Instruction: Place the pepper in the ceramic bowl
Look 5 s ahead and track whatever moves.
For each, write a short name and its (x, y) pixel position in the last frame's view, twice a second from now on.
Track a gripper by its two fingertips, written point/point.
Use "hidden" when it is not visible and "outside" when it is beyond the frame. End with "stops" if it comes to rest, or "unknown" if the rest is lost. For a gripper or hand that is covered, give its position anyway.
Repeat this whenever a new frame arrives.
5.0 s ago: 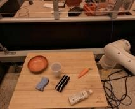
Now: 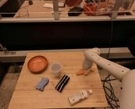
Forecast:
orange toy pepper: (84, 72) (79, 71) (75, 70) (71, 69) (67, 67) (62, 66) (58, 65) (54, 64) (50, 63) (45, 61) (41, 60)
orange ceramic bowl: (38, 64) (37, 64) (36, 63) (35, 62) (34, 62) (33, 61) (32, 61) (31, 60) (30, 60) (29, 59) (28, 58)
translucent plastic cup: (56, 69) (54, 69) (52, 68) (51, 67) (49, 66) (47, 66) (45, 65) (43, 64) (42, 64) (40, 63) (38, 62)
robot's right gripper: (84, 72)/(83, 71) (84, 71)/(83, 71) (76, 69)/(76, 69) (66, 67)/(65, 66) (56, 66)/(55, 65) (51, 64)/(50, 63) (47, 63)/(46, 62) (45, 62)/(44, 61) (44, 61)/(44, 60) (44, 60)/(43, 60) (44, 60)/(43, 59)

